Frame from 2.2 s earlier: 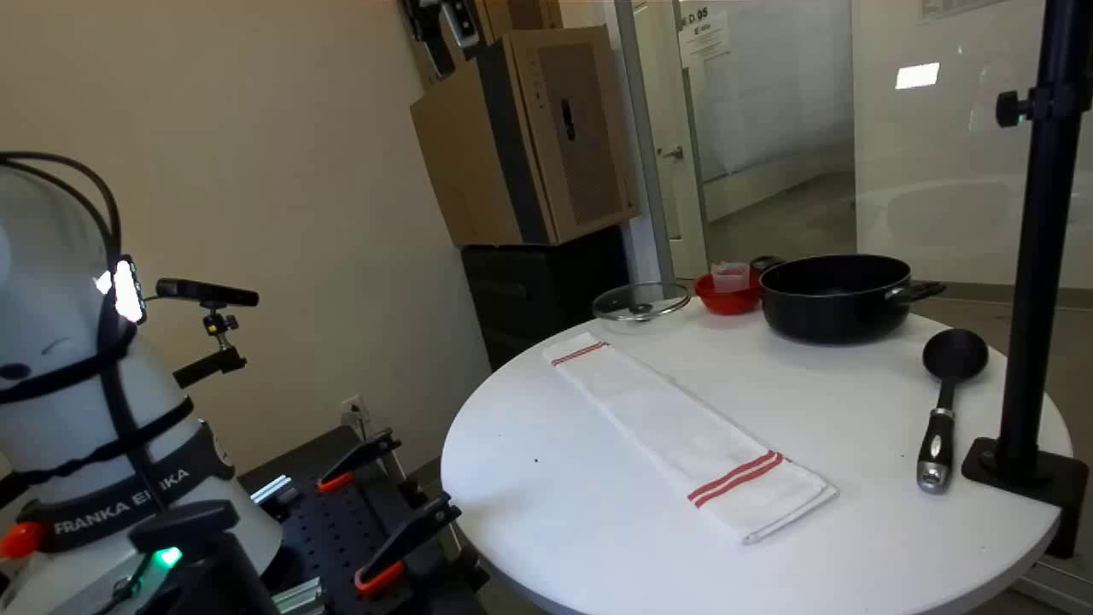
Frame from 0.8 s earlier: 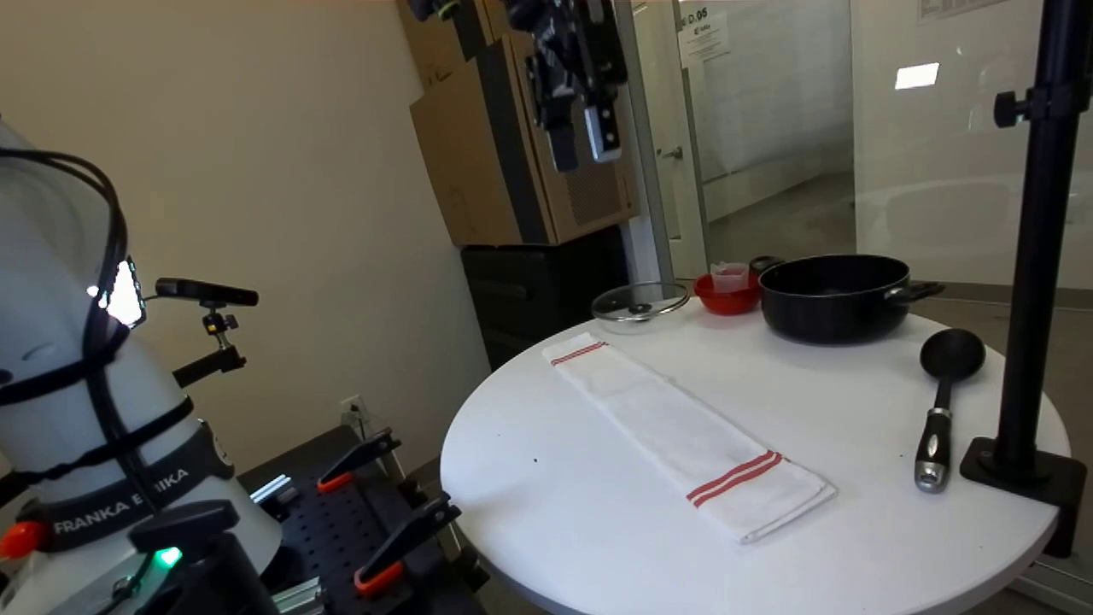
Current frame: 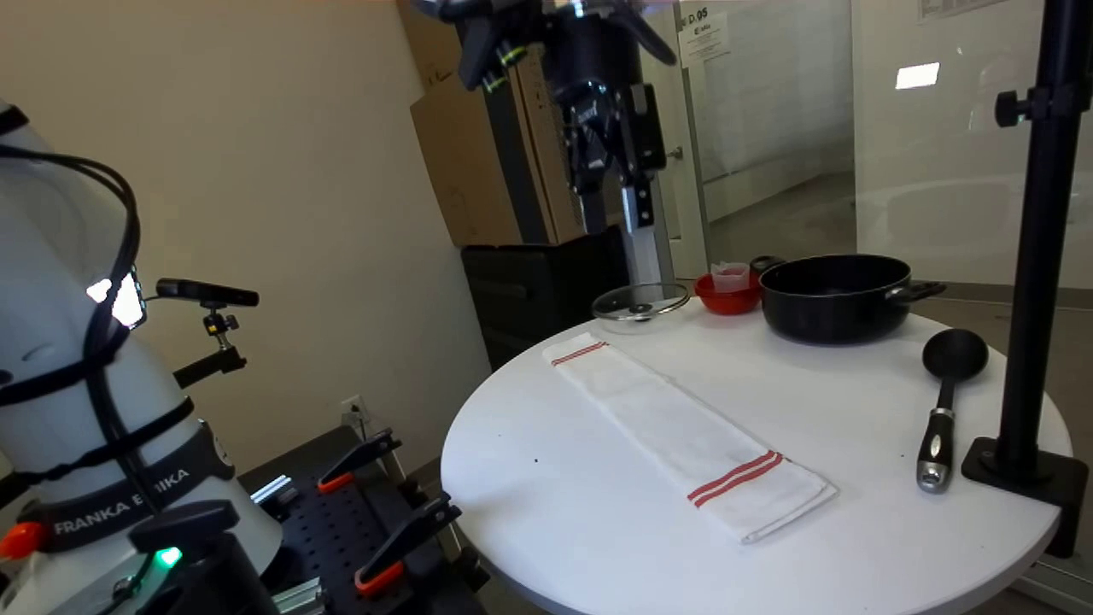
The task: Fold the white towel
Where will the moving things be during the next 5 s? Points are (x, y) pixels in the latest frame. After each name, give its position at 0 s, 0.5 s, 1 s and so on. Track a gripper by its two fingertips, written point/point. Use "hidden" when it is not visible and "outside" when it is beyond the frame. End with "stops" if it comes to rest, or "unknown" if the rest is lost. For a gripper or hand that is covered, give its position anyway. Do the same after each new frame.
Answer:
gripper: (646, 233)/(603, 234) (743, 356)/(688, 340) (800, 422)/(741, 400) (764, 468)/(709, 440) (779, 489)/(712, 461) (813, 507)/(748, 476) (821, 507)/(768, 478) (812, 508)/(792, 496) (822, 526)/(785, 503) (810, 511)/(803, 507) (796, 468)/(790, 465)

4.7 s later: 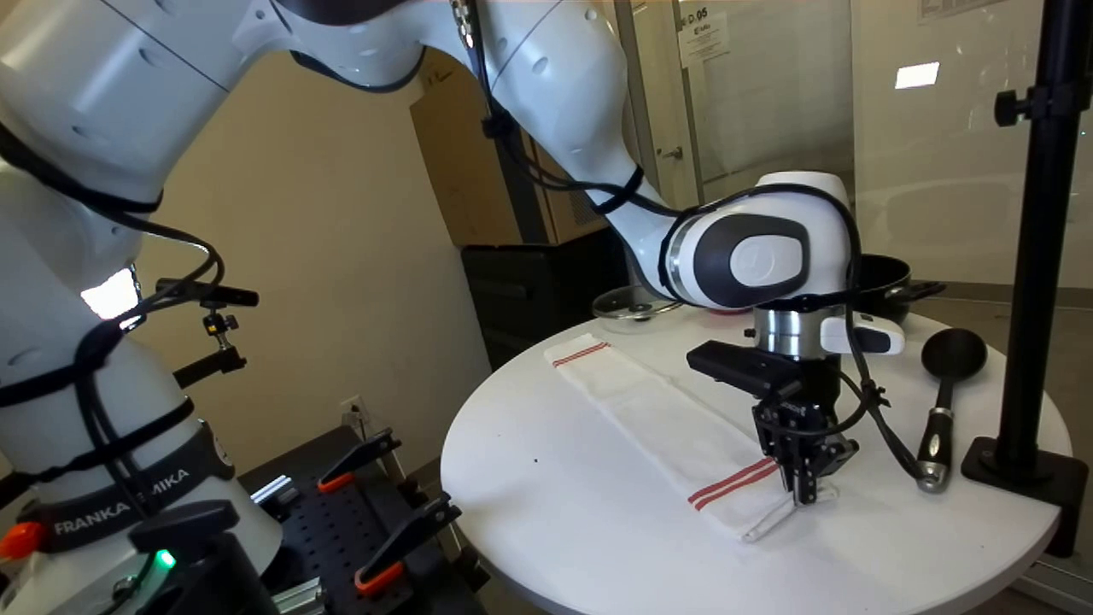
white towel with red stripes: (680, 432) (673, 417) (682, 419) (732, 443) (753, 444) (750, 426) (721, 398) (694, 392) (677, 396) stops
gripper: (804, 504)/(798, 500) (793, 447)/(786, 444) (819, 426)/(812, 422) (914, 429)/(905, 424) (926, 399)/(917, 395) (793, 330)/(787, 328) (733, 291)/(728, 290) (689, 293)/(685, 292) (642, 313)/(638, 312) (621, 322)/(618, 321) (613, 324)/(610, 323)

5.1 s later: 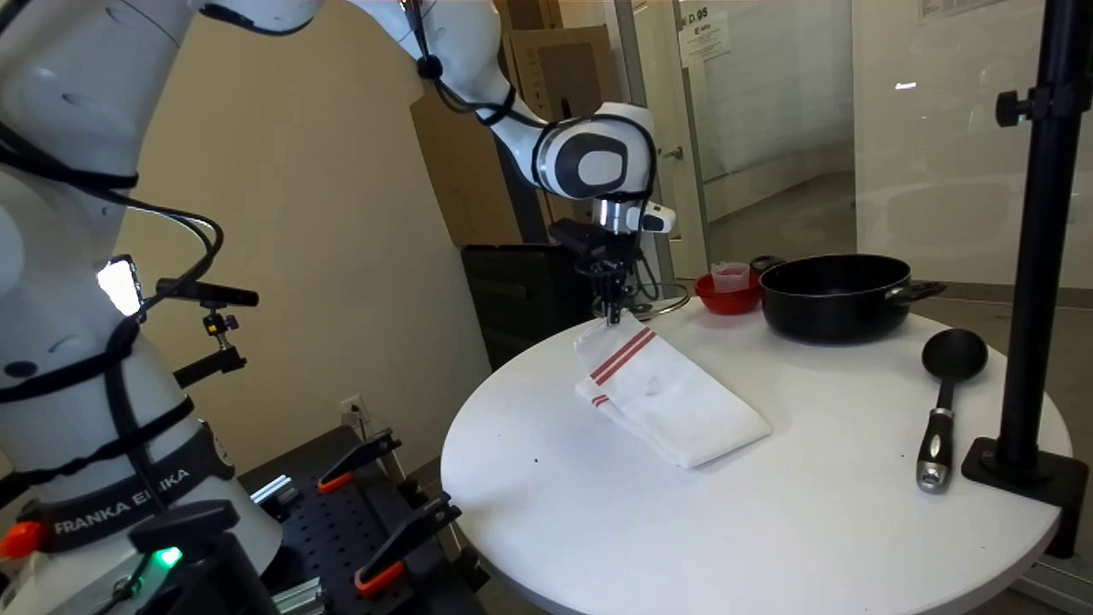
gripper: (613, 324)/(610, 322) (646, 339)/(644, 337) (662, 379)/(659, 377) (650, 367)/(648, 365) (639, 360)/(636, 359) (633, 365)/(630, 363) (625, 361)/(622, 360) (632, 362)/(615, 357) (637, 357)/(602, 347) (638, 359)/(604, 349) (685, 355)/(646, 347)

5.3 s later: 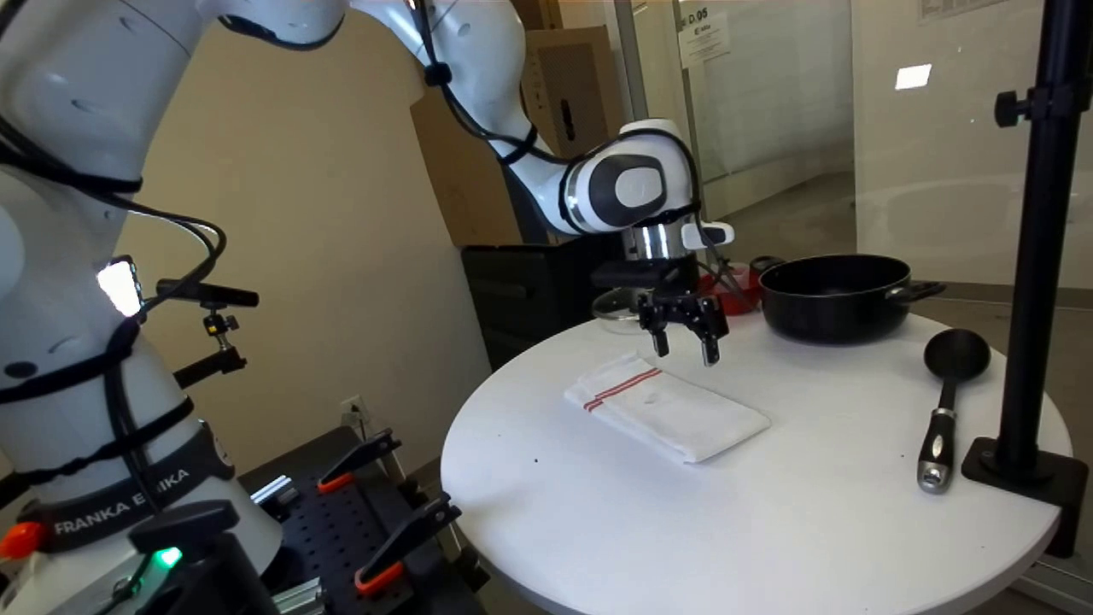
white towel with red stripes: (666, 408) (666, 408) (666, 408) (666, 408) (666, 408) (667, 409) (671, 411) (671, 404) (680, 390) stops
gripper: (710, 363)/(665, 355) (717, 376)/(668, 366) (715, 385)/(670, 371) (730, 402)/(683, 385) (740, 431)/(692, 412) (752, 453)/(708, 432) (741, 449)/(725, 441) (734, 431)/(731, 430) (755, 365)/(752, 364) (729, 338)/(726, 337) (665, 344)/(663, 344)

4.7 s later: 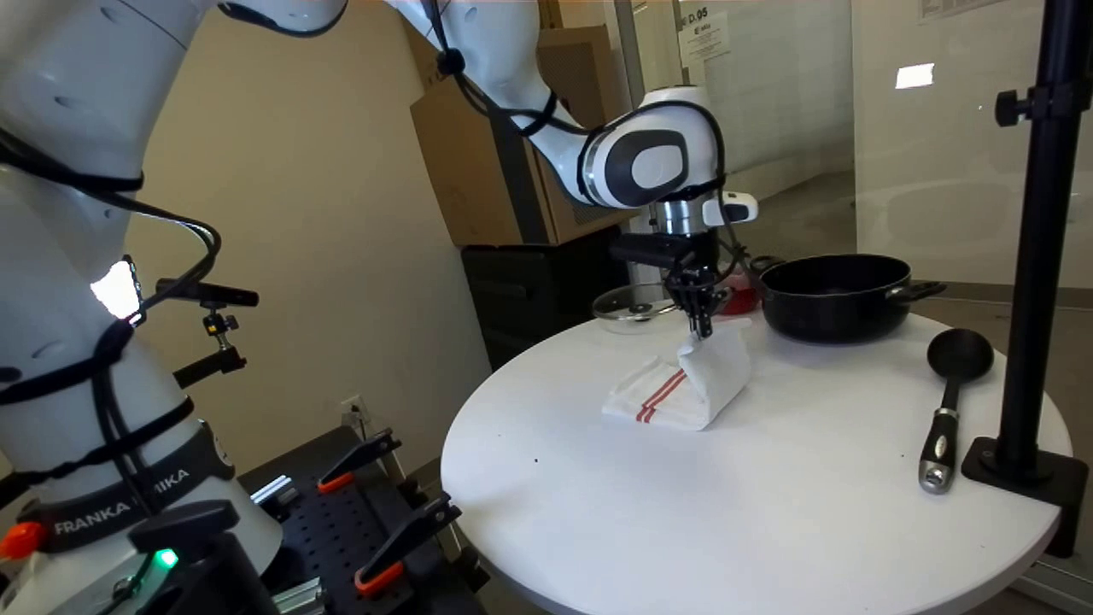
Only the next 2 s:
white towel with red stripes: (683, 383) (676, 387) (669, 392) stops
gripper: (706, 338)/(703, 337) (653, 350)/(651, 349) (641, 371)/(633, 368) (642, 377)/(612, 368) (662, 357)/(617, 352)

